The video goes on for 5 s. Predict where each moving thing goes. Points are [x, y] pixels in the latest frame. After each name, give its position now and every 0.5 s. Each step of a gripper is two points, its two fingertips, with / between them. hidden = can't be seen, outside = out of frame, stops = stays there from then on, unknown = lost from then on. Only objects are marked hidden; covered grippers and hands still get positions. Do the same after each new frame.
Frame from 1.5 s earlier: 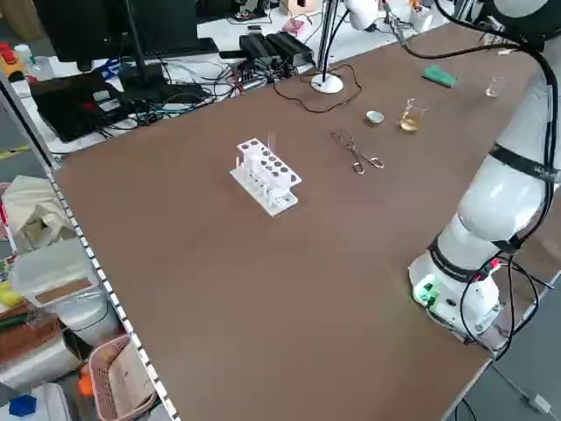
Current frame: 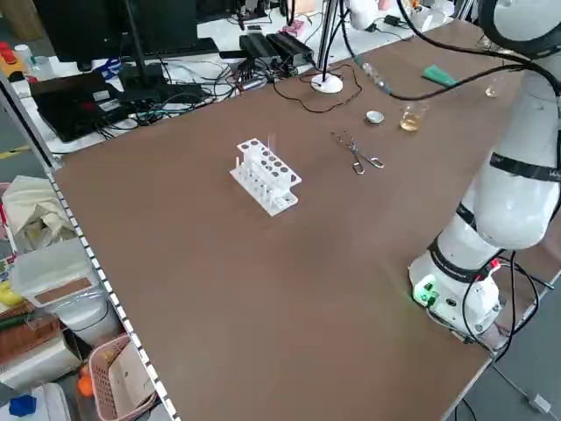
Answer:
left gripper: outside outside outside [245, 91]/[270, 107] [250, 120]/[274, 137] [254, 125]/[277, 143] [258, 131]/[280, 148] [261, 136]/[282, 153] [263, 139]/[281, 154] [267, 142]/[277, 150] [268, 144]/[276, 149]
right gripper: outside outside outside [497, 46]/[519, 55] [493, 65]/[512, 76] [492, 71]/[512, 82] [492, 78]/[511, 87] [491, 82]/[510, 92] [488, 83]/[507, 91] [485, 85]/[504, 93] [484, 85]/[502, 94]

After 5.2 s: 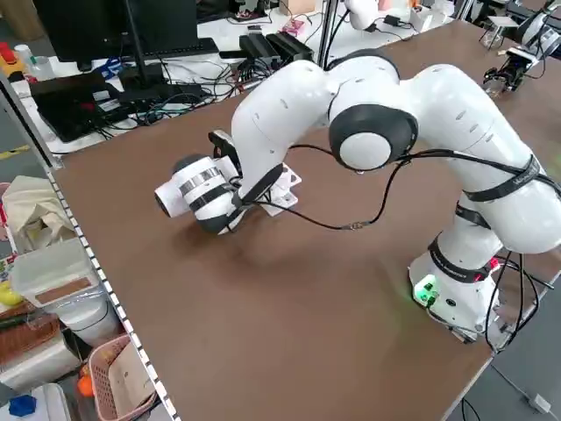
left gripper: [268, 144]/[275, 149] [268, 142]/[275, 148] [268, 141]/[275, 146] [268, 136]/[275, 141] [268, 130]/[275, 135] [268, 128]/[276, 133] [269, 127]/[276, 132] [269, 126]/[276, 131] [268, 122]/[275, 128] [268, 119]/[275, 124] [269, 115]/[276, 120]
right gripper: [484, 85]/[501, 94] [483, 85]/[500, 94] [481, 85]/[498, 94] [480, 86]/[496, 95] [479, 87]/[495, 96] [478, 89]/[494, 97] [478, 90]/[494, 98] [477, 90]/[493, 99] [472, 90]/[488, 99] [467, 90]/[483, 98] [463, 90]/[478, 98]

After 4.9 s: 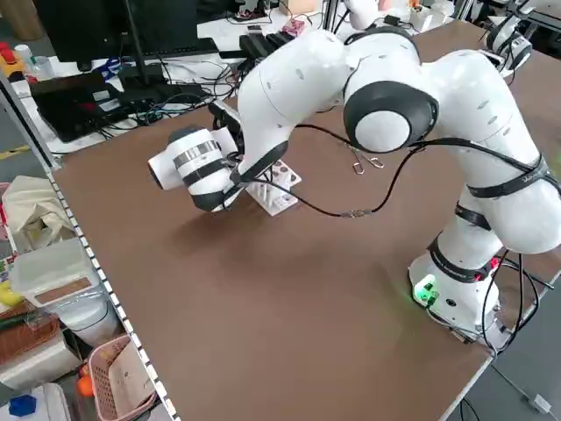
clear glass test tube: hidden hidden hidden [296, 119] [323, 106] [346, 98] [365, 98] [384, 98] [391, 101] [395, 102] [397, 101]
left gripper: [267, 117]/[274, 122] [276, 107]/[283, 112] [286, 97]/[293, 102] [302, 89]/[309, 94] [328, 83]/[335, 87] [351, 80]/[358, 84] [371, 83]/[377, 87] [390, 86]/[396, 90] [398, 89]/[404, 93] [402, 91]/[408, 95] [403, 92]/[410, 95]
right gripper: [464, 89]/[479, 98] [459, 90]/[474, 99] [454, 92]/[469, 100] [449, 94]/[465, 102] [444, 99]/[461, 105] [442, 102]/[459, 108] [442, 103]/[460, 110] stops

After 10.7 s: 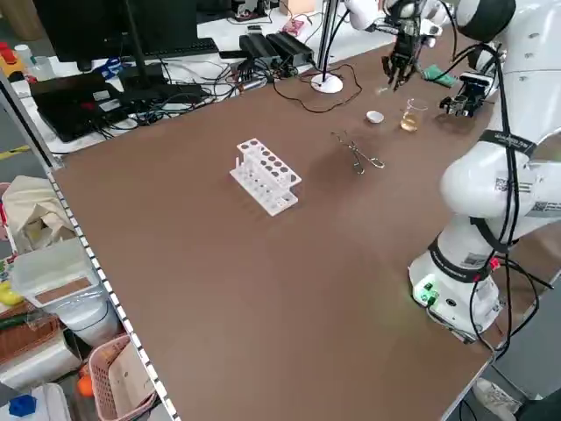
clear glass test tube: [391, 85] [360, 88] [328, 92] [297, 95] hidden hidden hidden hidden hidden hidden hidden
small glass beaker: [456, 106] hidden hidden hidden hidden hidden hidden hidden hidden hidden [436, 83]
left gripper: [390, 82]/[395, 89] [361, 81]/[366, 87] [331, 79]/[337, 84] [302, 77]/[309, 82] [287, 92]/[294, 97] [272, 107]/[279, 112] [270, 111]/[277, 117] [269, 115]/[276, 121] [269, 120]/[276, 125] [268, 125]/[275, 130] [268, 132]/[275, 138]
right gripper: [443, 106]/[462, 114] [442, 105]/[461, 113] [441, 103]/[460, 111] [440, 102]/[458, 110] [438, 95]/[456, 104] [436, 89]/[453, 97] [433, 86]/[451, 95] [432, 85]/[449, 94] [431, 83]/[448, 92] stops

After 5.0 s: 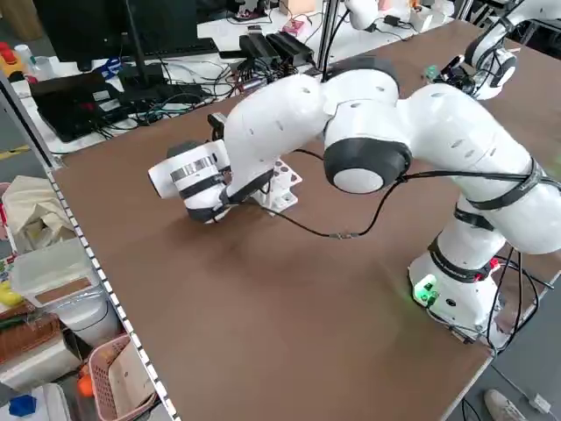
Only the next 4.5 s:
left gripper: [268, 132]/[275, 138] [268, 137]/[275, 143] [267, 140]/[277, 147] [264, 140]/[280, 152] [258, 129]/[277, 142] [252, 117]/[274, 133] [254, 96]/[278, 111] [266, 60]/[293, 71] [272, 46]/[304, 53] [277, 34]/[312, 38]

